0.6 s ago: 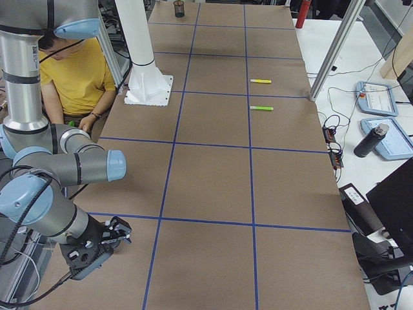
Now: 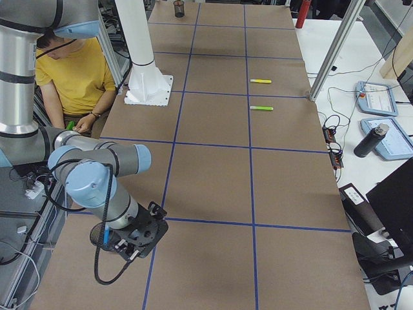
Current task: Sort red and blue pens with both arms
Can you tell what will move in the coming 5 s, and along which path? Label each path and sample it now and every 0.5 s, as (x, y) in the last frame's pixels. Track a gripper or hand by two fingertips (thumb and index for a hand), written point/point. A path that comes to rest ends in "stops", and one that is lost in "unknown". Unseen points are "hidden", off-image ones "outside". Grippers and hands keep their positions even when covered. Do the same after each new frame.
black robot gripper: (157, 228)/(154, 224) (173, 225)/(171, 221) (188, 222)/(188, 218) (196, 221)/(197, 217) stops
human hand on the right: (75, 127)/(74, 132) (76, 127)/(76, 132) (77, 127)/(78, 132) (77, 126)/(78, 132) (77, 126)/(77, 132) (77, 126)/(75, 132) (76, 126)/(73, 132) (74, 126)/(71, 132) (69, 116)/(68, 121) (63, 102)/(64, 108) (62, 73)/(59, 76)

